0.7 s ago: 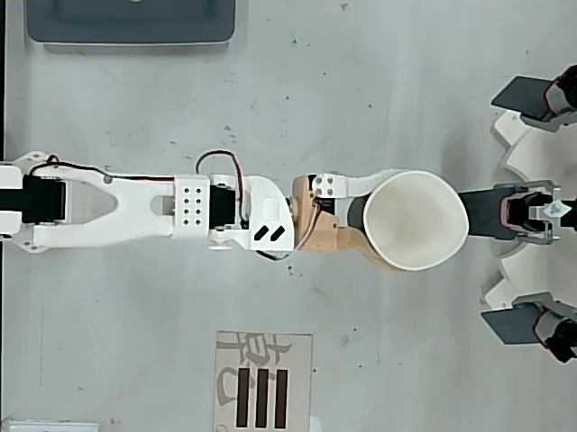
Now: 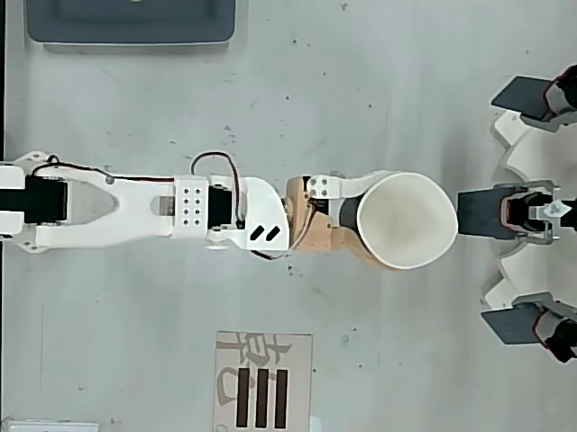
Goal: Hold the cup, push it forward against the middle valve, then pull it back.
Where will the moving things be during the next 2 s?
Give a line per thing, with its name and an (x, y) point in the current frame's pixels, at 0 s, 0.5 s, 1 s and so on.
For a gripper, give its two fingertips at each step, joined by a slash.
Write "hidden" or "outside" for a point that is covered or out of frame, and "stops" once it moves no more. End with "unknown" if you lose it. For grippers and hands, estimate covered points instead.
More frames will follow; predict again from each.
paper cup with white interior: (401, 220) (426, 220) (452, 220) (427, 217) (403, 214)
dark gray valve paddle: (488, 213) (490, 213) (504, 213) (493, 212) (487, 212)
white and tan gripper: (404, 173)/(399, 269) (427, 175)/(424, 269) (456, 174)/(451, 269) (431, 171)/(427, 266) (406, 167)/(403, 264)

